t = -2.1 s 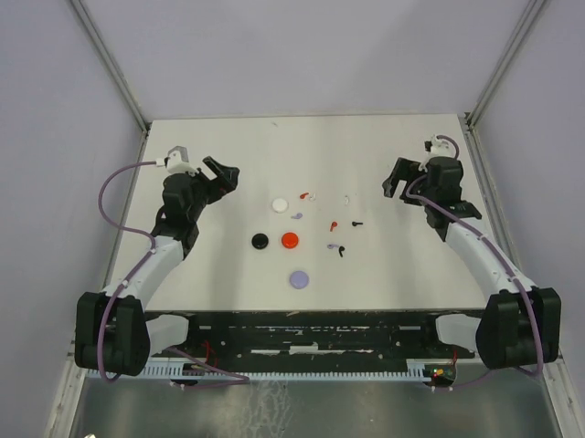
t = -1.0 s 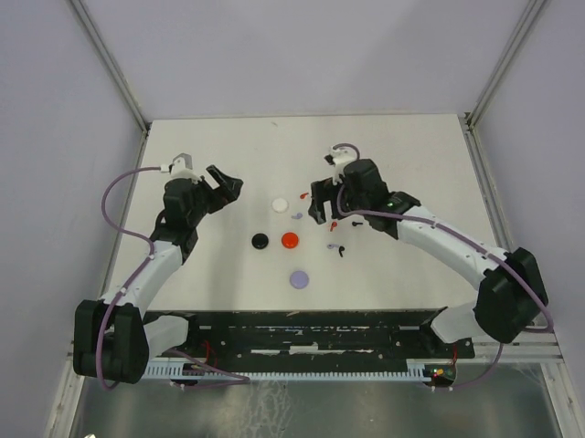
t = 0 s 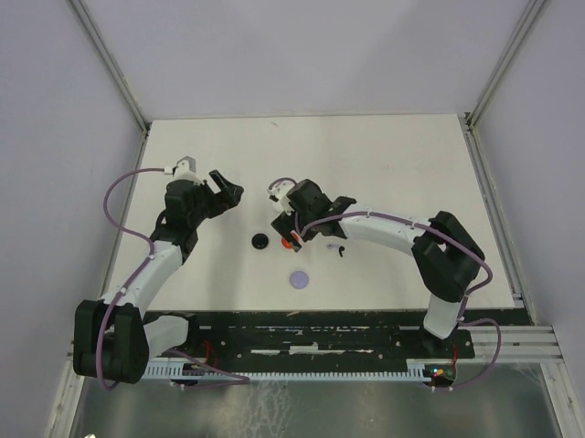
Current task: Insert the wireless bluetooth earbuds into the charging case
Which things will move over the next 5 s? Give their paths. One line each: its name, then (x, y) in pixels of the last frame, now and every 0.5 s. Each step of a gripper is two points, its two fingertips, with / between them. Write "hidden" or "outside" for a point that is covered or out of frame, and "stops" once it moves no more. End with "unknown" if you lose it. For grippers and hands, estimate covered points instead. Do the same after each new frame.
red charging case: (290, 240) (290, 240) (290, 240) (290, 240) (291, 239) (290, 239) hidden hidden hidden (299, 212) (299, 212)
robot's left gripper: (219, 199)/(241, 189) (220, 201)/(242, 191) (220, 201)/(242, 191) (220, 201)/(242, 191) (220, 201)/(242, 191) (220, 202)/(242, 192) (220, 203)/(242, 193) (226, 201)/(247, 193) (263, 205)/(279, 201) (283, 209)/(296, 206) (289, 208)/(297, 206)
robot's right gripper: (290, 242)/(309, 222) (293, 250)/(310, 229) (290, 250)/(306, 230) (284, 245)/(299, 226) (282, 240)/(298, 222) (283, 246)/(299, 227) (285, 244)/(297, 230) (293, 243)/(304, 231) (293, 213)/(304, 200) stops

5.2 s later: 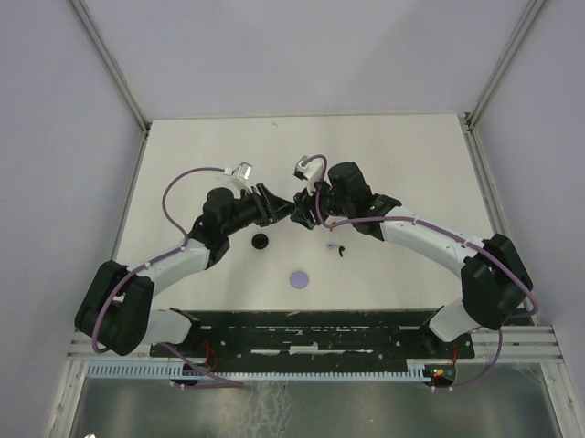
red charging case: (299, 212) (299, 212) (299, 212) (301, 212) (303, 210) (303, 204) (291, 199) (279, 193) stops
robot's left gripper: (291, 208)/(298, 206) (293, 208)/(299, 206) (296, 207)/(297, 206) (297, 207)/(298, 206) (296, 203)/(297, 203) (297, 199)/(298, 198) (296, 194)/(298, 194) (272, 189)/(272, 188) stops
robot's right gripper: (292, 217)/(302, 204) (293, 217)/(303, 204) (293, 216)/(303, 204) (291, 218)/(306, 201) (311, 194)/(337, 179) (311, 203)/(339, 191) (306, 205)/(333, 195) (316, 209)/(344, 201) (325, 216)/(346, 212) (328, 221)/(344, 219) (327, 225)/(341, 224)

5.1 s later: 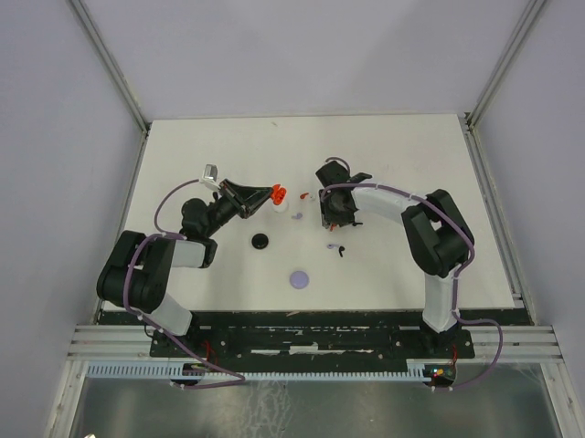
red charging case: (278, 193) (278, 193) (283, 199) (288, 205) (298, 208) (299, 206) (298, 204) (298, 204) (298, 203) (298, 203) (291, 204)
red earbud: (334, 225) (334, 225) hidden hidden hidden (307, 191) (303, 195) (303, 196) (302, 197) (302, 197) (293, 199)
robot's left gripper: (272, 191)/(272, 190) (272, 191)/(272, 190) (272, 192)/(272, 191) (284, 201)/(284, 200) (293, 203)/(293, 201) stops
robot's right gripper: (328, 225)/(341, 224) (330, 223)/(340, 223) (332, 221)/(336, 220) (326, 174)/(330, 173) (315, 192)/(318, 190) (304, 193)/(307, 190) (301, 196)/(304, 193) stops

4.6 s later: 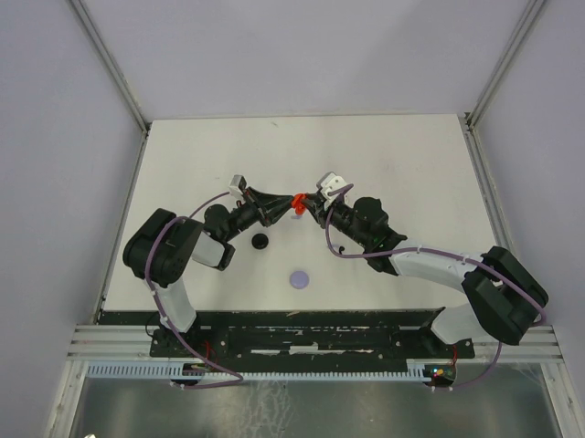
red charging case: (298, 203) (290, 204) (281, 205) (275, 206) (272, 206) stops
red earbud: (302, 197) (291, 199) (281, 201) (273, 203) (270, 202) stops
robot's left gripper: (294, 200)/(294, 198) (294, 199)/(294, 197) (285, 199)/(285, 197) (269, 203)/(268, 201) (266, 203)/(265, 200) stops
robot's right gripper: (302, 199)/(305, 196) (299, 202)/(308, 193) (319, 182)/(347, 171) (307, 191)/(328, 181) (305, 194)/(325, 183) (305, 200)/(325, 188) (302, 195)/(322, 183) (303, 189)/(323, 178) (303, 190)/(316, 184) (305, 191)/(313, 187) (305, 190)/(311, 188)

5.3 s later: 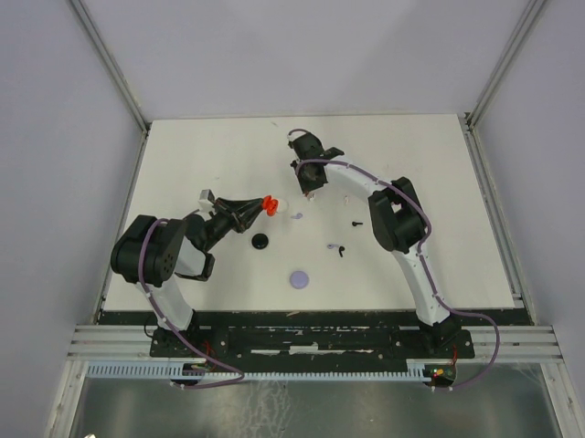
red charging case: (270, 205) (271, 201) (274, 190) (281, 189) stops
red earbud: (268, 202) (269, 197) (272, 186) (280, 185) (282, 187) stops
red earbud: (304, 193) (305, 187) (307, 172) (296, 183) (289, 187) stops
robot's left gripper: (264, 202)/(263, 200) (264, 202)/(263, 200) (268, 187)/(267, 185) (278, 186)/(277, 184) stops
robot's right gripper: (306, 190)/(310, 189) (312, 185)/(312, 185) (307, 171)/(307, 171) (288, 184)/(288, 184) stops

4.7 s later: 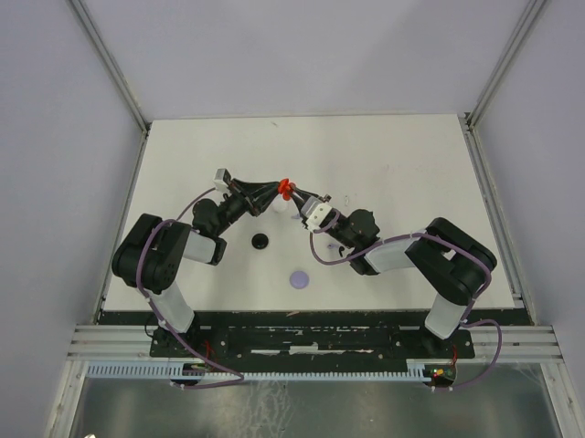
robot's right gripper: (287, 188)/(288, 187) (289, 188)/(290, 187) (289, 189)/(291, 185) (288, 189)/(292, 184) (288, 189)/(291, 185) (296, 182)/(298, 179) (295, 193)/(298, 190) stops

